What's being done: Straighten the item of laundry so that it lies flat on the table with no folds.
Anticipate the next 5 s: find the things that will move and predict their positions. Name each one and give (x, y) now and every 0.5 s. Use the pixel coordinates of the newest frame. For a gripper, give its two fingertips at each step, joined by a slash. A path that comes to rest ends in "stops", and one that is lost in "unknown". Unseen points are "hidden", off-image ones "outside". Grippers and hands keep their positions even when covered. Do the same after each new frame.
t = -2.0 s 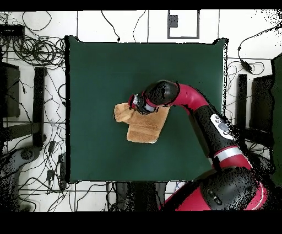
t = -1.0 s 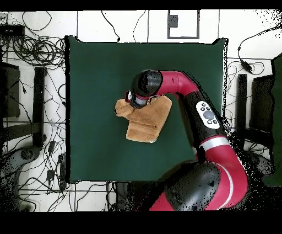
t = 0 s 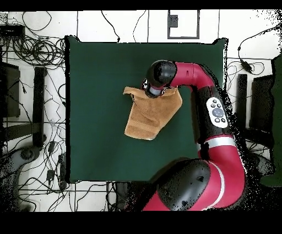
tan towel: (152, 110) (153, 109) (154, 108) (154, 107) (156, 105) stops
gripper: (152, 93)/(152, 93) (156, 93)/(156, 93) (159, 94)/(159, 94) (160, 90)/(160, 90) (162, 86)/(162, 86) (162, 86)/(162, 86) (163, 85)/(163, 85) (163, 87)/(163, 87) (163, 88)/(163, 88) (163, 88)/(163, 88) (163, 90)/(163, 90)

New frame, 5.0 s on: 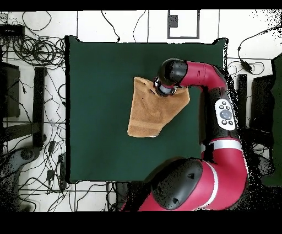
tan towel: (156, 105) (156, 106) (157, 105) (158, 107) (159, 107) (159, 105) (161, 103) (162, 102) (163, 100) (164, 98) (165, 95)
gripper: (163, 92)/(163, 92) (164, 95)/(164, 95) (168, 91)/(168, 91) (171, 96)/(171, 96) (173, 95)/(173, 95) (175, 88)/(175, 88) (177, 85)/(177, 85) (177, 85)/(177, 85) (178, 83)/(178, 83) (179, 79)/(179, 79) (179, 74)/(179, 74)

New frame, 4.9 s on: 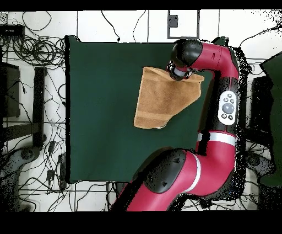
tan towel: (165, 95) (166, 92) stops
gripper: (179, 75)/(179, 75) (177, 65)/(185, 68) (183, 58)/(191, 61) (177, 61)/(185, 65) (166, 76)/(173, 81) (157, 95)/(164, 99) (157, 99)/(164, 103) (171, 100)/(179, 103) (189, 88)/(198, 91) (199, 63)/(208, 65) (191, 77)/(200, 81)

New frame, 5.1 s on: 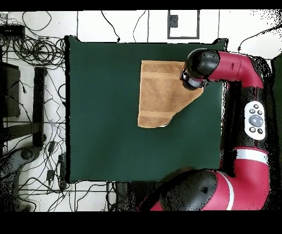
tan towel: (167, 91) (167, 91) (167, 91) (166, 92) (166, 92) (166, 92) (167, 93) (169, 93) (170, 93) (171, 92) (173, 88)
gripper: (188, 82)/(197, 85) (180, 87)/(188, 90) (173, 91)/(180, 94) (168, 97)/(175, 100) (163, 105)/(170, 108) (163, 106)/(170, 109) (164, 107)/(172, 110) (169, 108)/(177, 110) (171, 108)/(179, 110) (175, 106)/(177, 107) (181, 100)/(181, 100)

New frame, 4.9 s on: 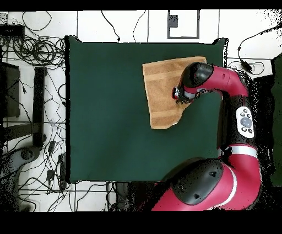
tan towel: (174, 89) (173, 83) (162, 85) (155, 87) stops
gripper: (180, 101)/(180, 101) (175, 94)/(175, 94) (154, 88)/(154, 88) (144, 95)/(146, 96) (143, 94)/(149, 100) (143, 93)/(149, 100) (144, 101)/(149, 108) (145, 107)/(150, 114) (142, 117)/(148, 124) (158, 118)/(166, 120) (165, 102)/(173, 101)

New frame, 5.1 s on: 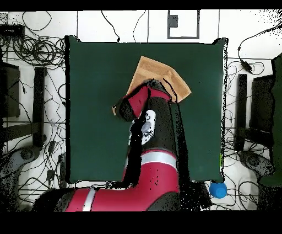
tan towel: (155, 88) (155, 88) (155, 88) (155, 88) (154, 88) (152, 88) (152, 88) (152, 88) (151, 89) (148, 97) (145, 102)
gripper: (165, 103)/(172, 101) (181, 87)/(190, 87) (198, 82)/(207, 83) (198, 80)/(204, 87) (185, 89)/(190, 95) (163, 94)/(167, 100) (158, 93)/(162, 99) (157, 93)/(162, 100) (158, 94)/(162, 101) (153, 106)/(156, 113) (145, 114)/(149, 121)

